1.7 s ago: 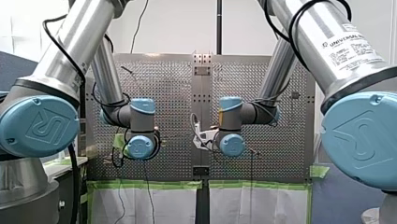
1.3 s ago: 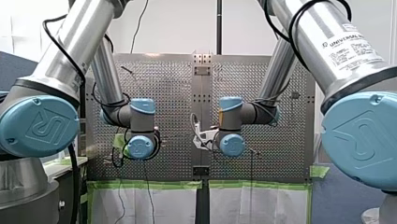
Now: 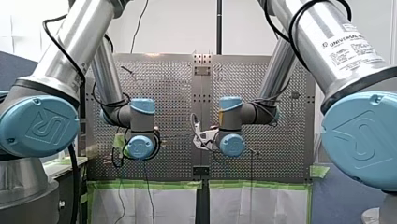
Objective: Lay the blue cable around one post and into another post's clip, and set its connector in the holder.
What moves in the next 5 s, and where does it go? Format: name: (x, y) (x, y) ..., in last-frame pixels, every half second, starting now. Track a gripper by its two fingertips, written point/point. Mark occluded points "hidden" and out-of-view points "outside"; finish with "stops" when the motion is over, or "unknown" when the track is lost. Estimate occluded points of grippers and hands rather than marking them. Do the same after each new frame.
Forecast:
blue cable: (147, 166) (147, 166) (147, 166) (147, 166) (147, 166) (148, 167) (149, 167) (149, 167) (147, 167) (145, 161) (144, 154)
left gripper: (154, 132)/(154, 136) (154, 132)/(154, 136) (154, 132)/(154, 136) (154, 132)/(154, 136) (154, 132)/(154, 137) (155, 133)/(155, 137) (156, 133)/(156, 137) (156, 133)/(156, 137) (152, 133)/(152, 137) (148, 125)/(148, 129) (145, 114)/(145, 118)
right gripper: (224, 133)/(224, 137) (224, 133)/(224, 137) (224, 133)/(224, 137) (224, 133)/(224, 137) (224, 133)/(224, 137) (224, 133)/(224, 137) (223, 133)/(223, 136) (219, 131)/(219, 135) (218, 132)/(218, 136) (218, 117)/(218, 121) (219, 96)/(219, 99)

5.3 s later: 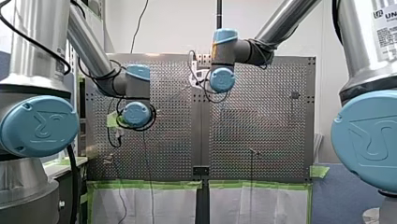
blue cable: (146, 147) (148, 136) (140, 127) (136, 125) (132, 124) (127, 121) (125, 117) (124, 117) (123, 117) stops
left gripper: (148, 106)/(148, 110) (151, 86)/(151, 90) (147, 66)/(147, 71) (142, 62)/(142, 66) (136, 59)/(136, 63) (129, 57)/(129, 61) (124, 54)/(124, 58) (122, 53)/(122, 57) (120, 55)/(120, 59) (118, 61)/(118, 65) (116, 65)/(116, 68)
right gripper: (218, 79)/(218, 82) (216, 63)/(216, 67) (210, 67)/(210, 71) (203, 68)/(203, 72) (197, 70)/(197, 74) (191, 67)/(191, 71) (187, 58)/(187, 62) (186, 56)/(186, 59) (184, 54)/(184, 58) (183, 56)/(183, 60) (185, 60)/(185, 64)

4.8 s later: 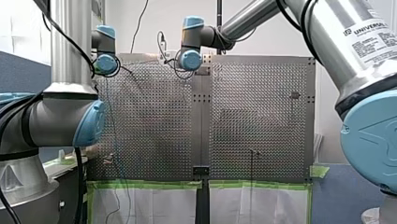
blue cable: (122, 120) (123, 121) (127, 121) (130, 121) (132, 121) (137, 122) (145, 124) (154, 121) (165, 114) (174, 109) (177, 113)
left gripper: (117, 64)/(117, 67) (116, 67)/(116, 70) (116, 71)/(116, 75) (117, 75)/(117, 79) (117, 77)/(117, 80) stops
right gripper: (184, 58)/(184, 62) (188, 63)/(188, 67) (200, 70)/(200, 74) (212, 79)/(212, 83) (219, 84)/(219, 87) (226, 93)/(226, 96) (233, 103)/(233, 107) (246, 113)/(246, 117) (262, 124)/(262, 128) (272, 128)/(272, 132) (274, 134)/(274, 137)

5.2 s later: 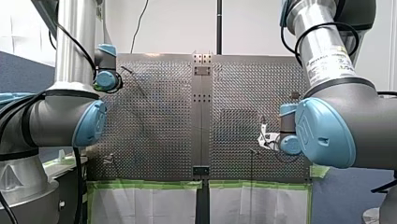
blue cable: (177, 116) (176, 122) (176, 128) (176, 133) (176, 136) (176, 137) (177, 133) (177, 134) stops
left gripper: (118, 79)/(118, 83) (118, 79)/(118, 83) (118, 79)/(118, 83) (118, 79)/(118, 83) (118, 79)/(118, 83) (118, 79)/(118, 83) (118, 79)/(118, 83) (117, 77)/(117, 84) (116, 73)/(116, 82) (115, 68)/(115, 76) (114, 62)/(114, 71)
right gripper: (274, 137)/(274, 141) (278, 142)/(278, 146) (281, 147)/(281, 151) (282, 150)/(282, 153) (280, 155)/(280, 158) (279, 157)/(279, 161) (286, 160)/(286, 163) (284, 162)/(284, 165) stops

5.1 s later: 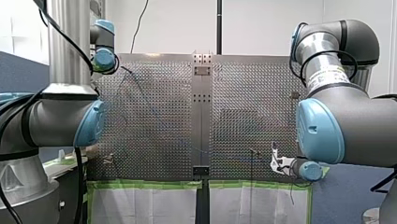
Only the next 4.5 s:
left gripper: (114, 61)/(114, 70) (113, 46)/(113, 54) (114, 54)/(112, 61) (114, 59)/(112, 66) (114, 59)/(112, 65) (115, 59)/(113, 65) (115, 58)/(114, 64) (116, 54)/(114, 60) (119, 52)/(117, 58) (121, 52)/(119, 57)

